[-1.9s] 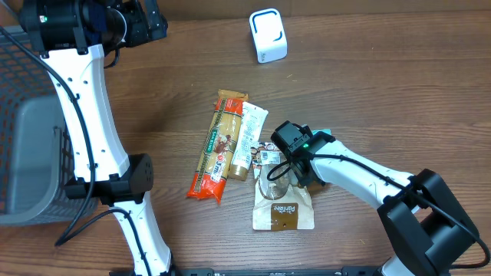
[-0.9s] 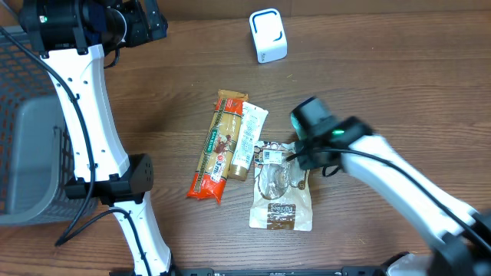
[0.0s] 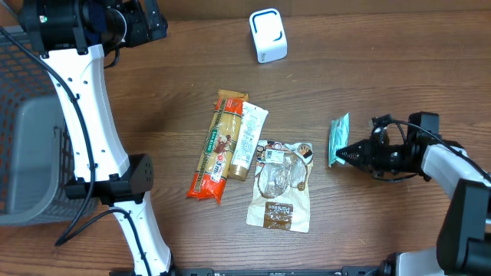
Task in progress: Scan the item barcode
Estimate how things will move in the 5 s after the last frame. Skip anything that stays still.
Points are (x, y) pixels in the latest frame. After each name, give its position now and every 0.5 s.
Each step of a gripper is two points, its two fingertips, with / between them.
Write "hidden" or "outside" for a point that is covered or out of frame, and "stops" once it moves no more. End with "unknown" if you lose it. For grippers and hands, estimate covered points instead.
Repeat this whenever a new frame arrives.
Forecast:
teal wipes packet: (338, 140) (344, 146) (344, 149) (344, 150) (343, 150) (342, 151) (342, 147) (340, 129) (337, 110) (324, 96) (294, 57)
robot's right gripper: (338, 154)/(338, 155) (351, 162)/(356, 166) (344, 142)/(352, 146) (318, 143)/(328, 147) (350, 161)/(362, 166) (357, 128)/(383, 135) (346, 139)/(364, 142) (337, 146)/(339, 147) (348, 124)/(348, 124) (338, 91)/(338, 91) (300, 56)/(300, 56)

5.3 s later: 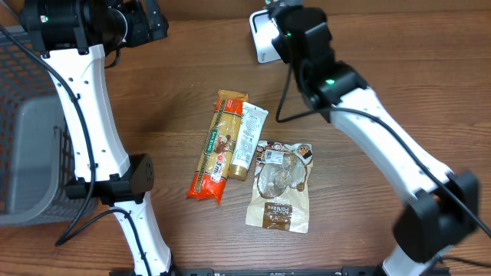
teal wipes packet: (278, 3) (277, 9) (273, 18) (272, 20) (311, 41) (359, 68) (397, 99) (413, 124) (415, 128) stops
robot's right gripper: (294, 14)/(294, 14) (278, 7)/(278, 7) (273, 18)/(273, 18) (273, 18)/(273, 18) (284, 13)/(284, 13) (365, 51)/(365, 51) (420, 104)/(420, 104) (428, 128)/(429, 129) (425, 111)/(440, 132) (324, 137)/(347, 145) (295, 175)/(316, 179)

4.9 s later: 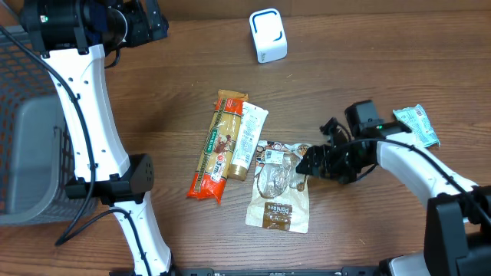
beige and brown snack pouch: (280, 186) (280, 186) (280, 184) (279, 175) (277, 169) (277, 161) (293, 132) (319, 116) (322, 71) (312, 36) (300, 27)
robot's right gripper: (298, 172)/(319, 176) (287, 178)/(305, 183) (289, 173)/(290, 173) (289, 165)/(289, 165) (288, 157)/(288, 157) (283, 151)/(283, 151) (310, 118)/(310, 118) (328, 110)/(328, 110) (333, 56)/(333, 56) (311, 33)/(311, 33) (298, 21)/(298, 21)

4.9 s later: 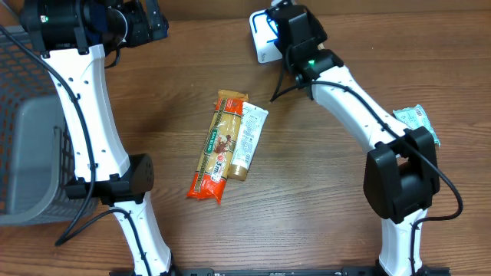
beige and brown snack pouch: (301, 27) (299, 27) (296, 27) (290, 29) (337, 36) (411, 80) (423, 125) (420, 132) (417, 140) stops
robot's right gripper: (301, 24)/(301, 24) (292, 24)/(292, 24) (289, 25)/(289, 25) (283, 22)/(283, 22) (311, 12)/(311, 12) (447, 58)/(447, 58) (445, 121)/(448, 129) (471, 105)/(482, 122) (344, 76)/(366, 87) (262, 128)/(282, 138) (236, 143)/(252, 147)

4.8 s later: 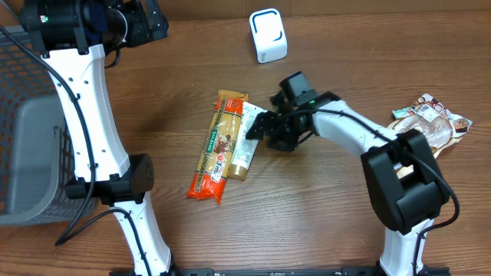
white tube with gold cap: (248, 140) (246, 141) (248, 142) (262, 136) (280, 127) (280, 127) (279, 129) stops
robot's right gripper: (248, 138)/(267, 145) (237, 139)/(255, 142) (223, 160)/(228, 159) (264, 167)/(271, 167) (298, 137)/(317, 142) (266, 120)/(295, 135) (270, 129)/(282, 138) (281, 142)/(292, 143) (289, 137)/(307, 136) (283, 138)/(292, 139) (283, 137)/(283, 137)

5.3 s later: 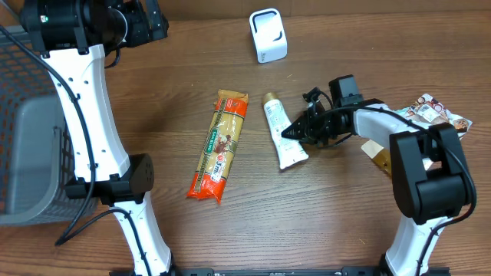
beige and brown snack pouch: (417, 141) (417, 141) (417, 141) (417, 141) (417, 141) (417, 141) (417, 141) (417, 141) (417, 141) (419, 142) (425, 147)
white tube with gold cap: (283, 132) (298, 81) (298, 40) hidden (285, 23) (287, 26) (290, 31) (290, 37) (352, 77) (377, 117) (382, 128)
robot's right gripper: (285, 134)/(285, 135) (300, 91)/(300, 91) (303, 54)/(303, 54) (285, 19)/(285, 19) (289, 29)/(289, 28) (294, 38)/(294, 38) (300, 37)/(300, 37) (284, 44)/(284, 44) (370, 82)/(370, 82) (373, 127)/(376, 129) (386, 128)/(407, 140)

